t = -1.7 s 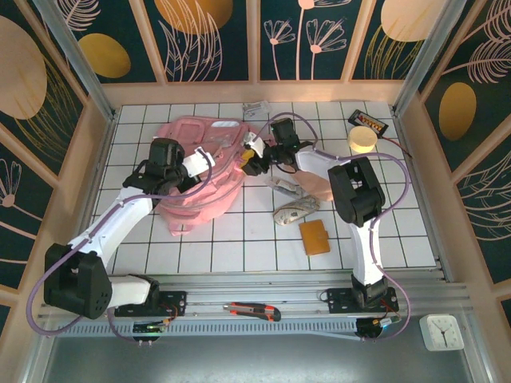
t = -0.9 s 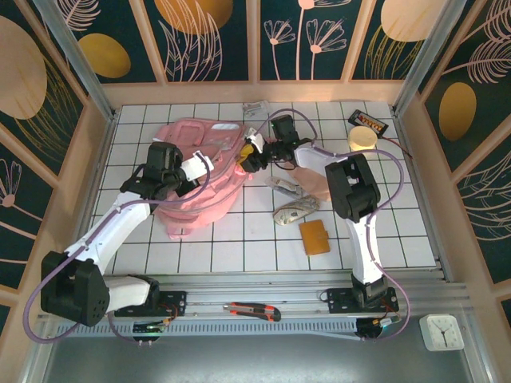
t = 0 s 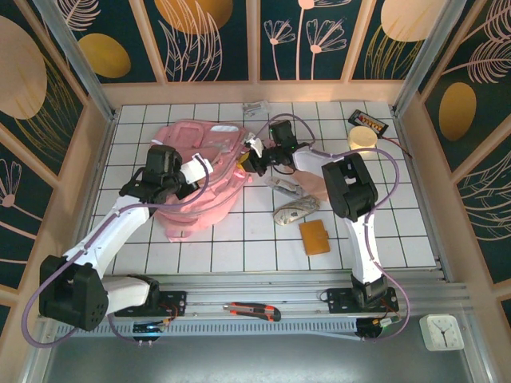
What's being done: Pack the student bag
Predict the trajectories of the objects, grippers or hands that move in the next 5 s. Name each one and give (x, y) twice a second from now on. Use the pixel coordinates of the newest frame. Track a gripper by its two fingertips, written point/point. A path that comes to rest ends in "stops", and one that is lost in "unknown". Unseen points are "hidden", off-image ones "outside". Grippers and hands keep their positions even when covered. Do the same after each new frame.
pink backpack: (200, 175) (200, 175) (203, 176) (209, 174) (216, 172) (219, 172) stops
robot's left gripper: (196, 172)/(196, 172) (194, 172)/(194, 172) (202, 173)/(202, 174) (209, 170)/(209, 170) (222, 167)/(222, 167) (227, 164)/(228, 164) stops
robot's right gripper: (238, 165)/(239, 165) (241, 166)/(241, 165) (243, 169)/(244, 168) (239, 182)/(239, 182) (239, 189)/(239, 189) (245, 177)/(245, 177) (255, 180)/(261, 173) (248, 181)/(253, 173) (251, 178)/(256, 170) (242, 185)/(246, 178) (243, 180)/(243, 179)

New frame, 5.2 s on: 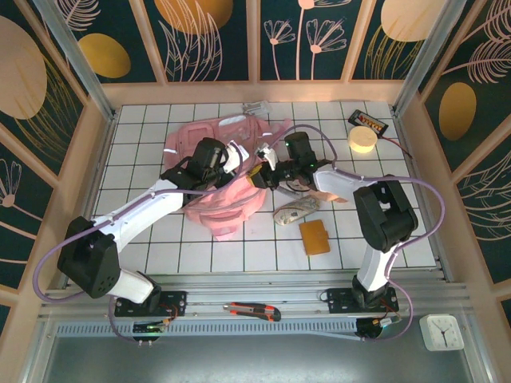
pink backpack: (220, 171) (220, 171) (221, 170) (223, 169) (226, 169) (225, 167) (228, 164) (232, 164) (234, 161) (236, 154) (235, 157)
robot's left gripper: (229, 163)/(229, 164) (229, 164)/(230, 164) (230, 163)/(231, 164) (232, 161)/(232, 161) (237, 159)/(237, 160) (239, 156)/(239, 156) (241, 151)/(242, 151) (248, 148)/(249, 149) (253, 127)/(254, 127) (250, 112)/(250, 112) (243, 119)/(243, 119)
robot's right gripper: (248, 179)/(249, 177) (249, 177)/(250, 176) (253, 177)/(253, 177) (257, 172)/(257, 172) (257, 177)/(257, 177) (253, 172)/(253, 172) (259, 163)/(259, 163) (241, 177)/(241, 177) (254, 162)/(254, 162) (239, 164)/(239, 164) (212, 179)/(212, 179)

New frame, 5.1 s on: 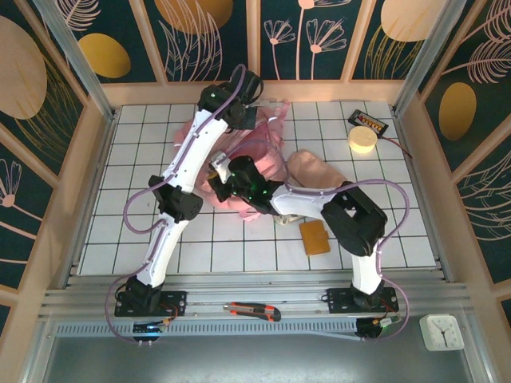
peach fabric pouch: (319, 176) (319, 176) (319, 176) (319, 176) (319, 176) (319, 176) (319, 176) (319, 176) (318, 175) (316, 173) (322, 154)
robot's left gripper: (240, 121)/(241, 121) (240, 117)/(240, 117) (232, 126)/(240, 128) (187, 132)/(218, 138) (190, 184)/(210, 186) (209, 153)/(234, 168) (221, 151)/(222, 151) (215, 147)/(215, 147) stops
robot's right gripper: (209, 180)/(209, 180) (200, 209)/(208, 196) (243, 154)/(256, 157) (242, 159)/(257, 170) (239, 152)/(245, 158) (233, 139)/(234, 140) (230, 141)/(237, 148) (296, 129)/(318, 141) (328, 189)/(347, 205) (329, 185)/(342, 197) (342, 178)/(343, 178)

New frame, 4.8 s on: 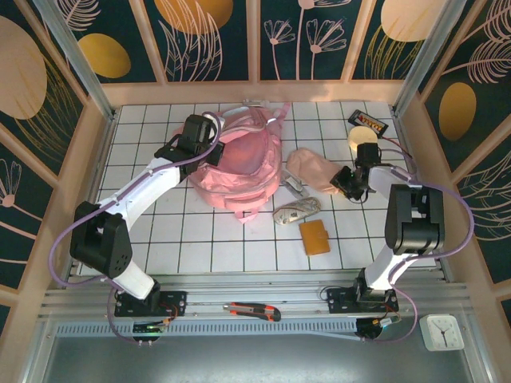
pink backpack: (233, 160) (233, 160) (231, 160) (228, 160) (226, 160) (224, 161) (223, 161) (222, 162) stops
peach fabric pouch: (316, 171) (328, 135) (292, 144) (267, 161) (253, 162) (238, 159) (231, 157) stops
robot's left gripper: (213, 144)/(214, 144) (213, 144)/(214, 144) (212, 143)/(213, 143) (209, 144)/(210, 144) (217, 151)/(218, 152) (221, 154)/(221, 155) (218, 155)/(219, 156) (216, 155)/(217, 155) (214, 157)/(215, 158) (211, 159)/(212, 159) (209, 159)/(210, 160)
robot's right gripper: (333, 185)/(339, 190) (350, 157)/(350, 157) (324, 157)/(324, 157) (294, 170)/(294, 170) (263, 153)/(264, 153) (237, 155)/(237, 155) (237, 155)/(248, 163) (255, 144)/(279, 156) (303, 191)/(328, 205) (293, 198)/(315, 215) (291, 200)/(308, 213)

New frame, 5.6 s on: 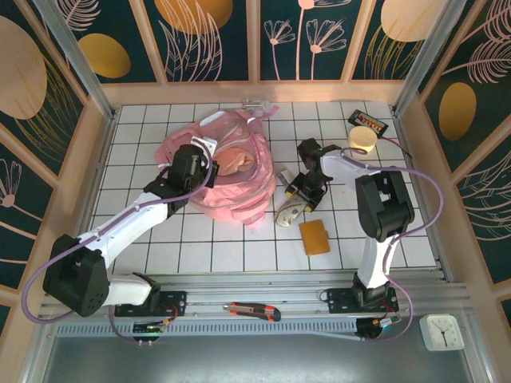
patterned grey pencil case: (293, 208) (294, 180) (269, 176) (241, 171) (221, 171) (224, 171) (228, 177) (228, 179) hidden hidden hidden
robot's left gripper: (209, 160)/(210, 160) (209, 160)/(210, 160) (209, 161)/(210, 161) (209, 161)/(210, 161) (212, 164)/(212, 164) (212, 166)/(213, 166) (212, 167)/(213, 167) (198, 159)/(226, 165) (179, 159)/(209, 158) (159, 183)/(190, 186) (176, 190)/(203, 186)
robot's right gripper: (291, 198)/(305, 208) (294, 167)/(306, 178) (266, 142)/(277, 153) (240, 147)/(250, 159) (216, 159)/(227, 172) (219, 157)/(235, 176) (240, 168)/(260, 186) (250, 176)/(266, 190) (243, 163)/(261, 177) (258, 188)/(258, 189) (269, 150)/(285, 158)

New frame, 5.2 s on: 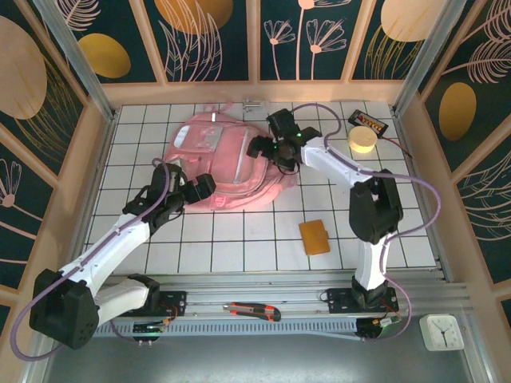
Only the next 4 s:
robot's left gripper: (186, 190)/(210, 181) (195, 206)/(207, 191) (203, 201)/(207, 187) (209, 197)/(213, 185) (209, 194)/(212, 182) (212, 190)/(214, 182) (214, 180)/(214, 180) stops
robot's right gripper: (254, 154)/(279, 163) (264, 146)/(289, 157) (265, 128)/(281, 134) (247, 148)/(272, 154) (263, 154)/(286, 162) (264, 159)/(285, 167) (262, 167)/(283, 173) (264, 157)/(279, 163) (258, 153)/(269, 159)

